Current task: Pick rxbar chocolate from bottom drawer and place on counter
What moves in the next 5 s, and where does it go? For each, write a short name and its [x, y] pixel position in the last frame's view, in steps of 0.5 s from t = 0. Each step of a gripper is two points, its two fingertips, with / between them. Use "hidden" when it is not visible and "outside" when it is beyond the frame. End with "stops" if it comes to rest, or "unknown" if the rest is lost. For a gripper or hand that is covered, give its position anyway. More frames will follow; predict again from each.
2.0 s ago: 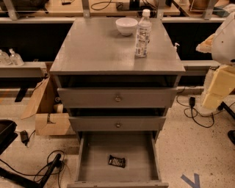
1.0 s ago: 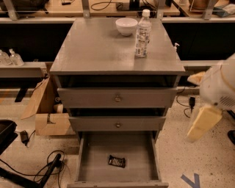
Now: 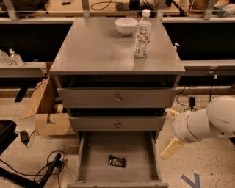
robot gripper: [166, 110]/[162, 157] [163, 106]/[154, 150] [159, 109]/[149, 152] [146, 120]/[137, 158] [139, 126]/[131, 162] [133, 131]/[128, 165] [131, 134]/[126, 167] [128, 137]/[124, 168] [126, 140]/[123, 169] [124, 142]/[121, 171] [121, 145]/[118, 173]

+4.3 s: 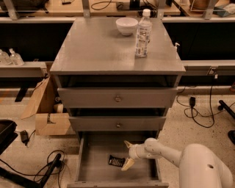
black chocolate rxbar: [117, 162] [117, 162] [117, 162] [117, 162] [117, 162] [117, 161] [116, 161] [115, 161] [109, 159] [102, 157] [94, 157]
robot gripper: [124, 141]/[122, 170] [122, 144]/[119, 172] [119, 147]/[116, 175] [117, 150]/[114, 176] [115, 152]/[113, 173] [114, 154]/[113, 167] [113, 155]/[113, 165] [112, 155]/[111, 165] [106, 153]/[106, 164] [99, 150]/[100, 162] [90, 150]/[92, 162]

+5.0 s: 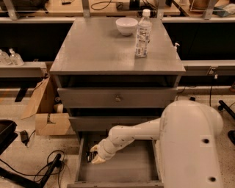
black chocolate rxbar: [94, 157] [92, 146] [90, 134] [89, 127] [84, 119] [74, 100] [66, 71] [62, 48] [63, 30] [67, 18] [76, 17]
robot gripper: [90, 150]/[92, 162] [90, 138]/[90, 152] [89, 127]/[88, 141] [89, 119]/[86, 134] [84, 111]/[81, 126] [75, 92]/[72, 107] [67, 65]/[64, 78] [63, 42]/[60, 55] [65, 25]/[62, 37] [69, 14]/[66, 25] [77, 14]/[74, 24]

